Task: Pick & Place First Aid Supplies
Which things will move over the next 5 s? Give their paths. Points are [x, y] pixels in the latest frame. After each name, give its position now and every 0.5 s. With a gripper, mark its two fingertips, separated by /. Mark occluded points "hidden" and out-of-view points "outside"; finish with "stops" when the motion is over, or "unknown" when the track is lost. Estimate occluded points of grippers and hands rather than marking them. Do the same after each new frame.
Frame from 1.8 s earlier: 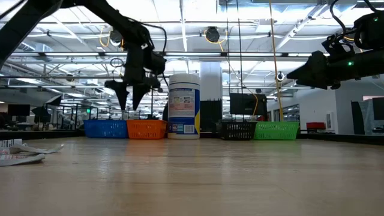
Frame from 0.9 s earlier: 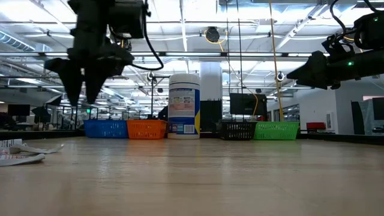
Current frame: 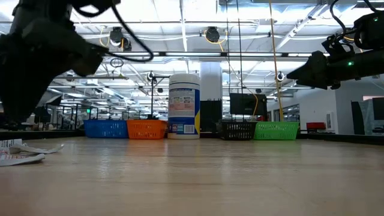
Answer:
white packet with black print: [7, 145] [7, 145] [8, 139] [14, 110] [41, 93] [87, 97] [128, 108] [147, 113] hidden hidden hidden
robot's left gripper: [12, 116]/[23, 116] outside/[3, 144] outside/[0, 143] [15, 113]/[15, 113] [34, 85]/[34, 85] [89, 96]/[89, 96] [129, 107]/[129, 107] [147, 112]/[148, 112] [141, 113]/[152, 112] [128, 110]/[142, 110] [82, 110]/[101, 112]

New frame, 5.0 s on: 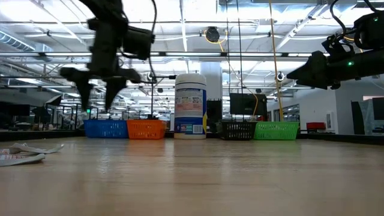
robot's left gripper: [82, 110]/[101, 112] outside/[27, 125] outside outside outside outside outside outside outside outside outside

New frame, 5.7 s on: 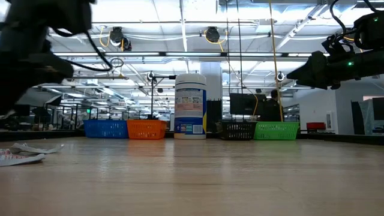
small white packet: [5, 115] [89, 99] [138, 109] hidden hidden hidden hidden hidden hidden hidden hidden
white wrapped bandage: [37, 149] [37, 149] [37, 149] [37, 149] [37, 149] [37, 149] [37, 149] [37, 149] [37, 149] [44, 137] [56, 117]
robot's left gripper: outside [87, 100]/[87, 100] [137, 109]/[137, 109] [141, 111]/[146, 112] [135, 107]/[148, 108] [125, 99]/[141, 98] [89, 98]/[112, 97] [51, 89]/[79, 87] [33, 126]/[63, 130] [40, 145]/[59, 150] [55, 146]/[55, 146]

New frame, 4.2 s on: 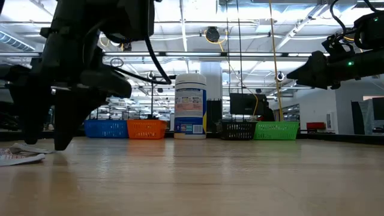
white wrapped bandage: [37, 149] [49, 129] [61, 109] [81, 100] [104, 97] [126, 109] [142, 113] hidden hidden hidden hidden
robot's left gripper: [29, 140]/[57, 147] [47, 148]/[53, 150] [67, 119]/[68, 119] [82, 86]/[82, 86] [102, 100]/[103, 100] [127, 113]/[127, 113] [141, 116]/[143, 116] [126, 112]/[139, 113] [107, 104]/[123, 105] [49, 102]/[72, 102] outside/[17, 117]

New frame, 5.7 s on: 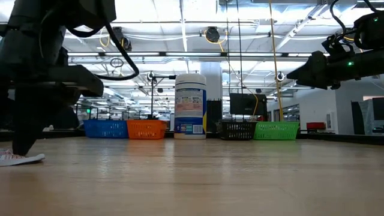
wrapped bandage with red print: [6, 152] [24, 126] [55, 106] [95, 103] [120, 110] [140, 115] hidden hidden hidden hidden hidden
long wrapped bandage with red lettering: [18, 160] [18, 160] [18, 160] [18, 160] [18, 160] [18, 160] [18, 160] [18, 160] [18, 160] [18, 160] [21, 142]
robot's left gripper: outside/[11, 158] [18, 139]/[20, 139] [50, 104]/[50, 104] [102, 102]/[102, 102] [130, 110]/[130, 110] [137, 119]/[140, 119] [129, 118]/[143, 117] [130, 103]/[145, 102] [105, 91]/[120, 83] [35, 102]/[50, 89] outside/[2, 148]

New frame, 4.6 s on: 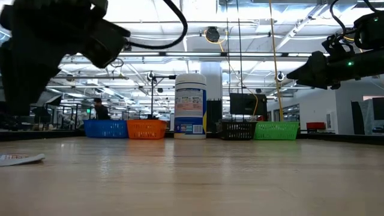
long wrapped bandage with red lettering: [18, 160] [22, 138] [25, 117] [29, 95] [86, 88] [126, 102] hidden hidden hidden hidden hidden
robot's left gripper: [22, 114]/[35, 102] outside outside [32, 92]/[32, 92] [84, 84]/[84, 84] [128, 101]/[128, 101] [138, 113]/[138, 113] [135, 110]/[146, 110] [122, 97]/[143, 94] [59, 96]/[90, 92] outside/[5, 90]

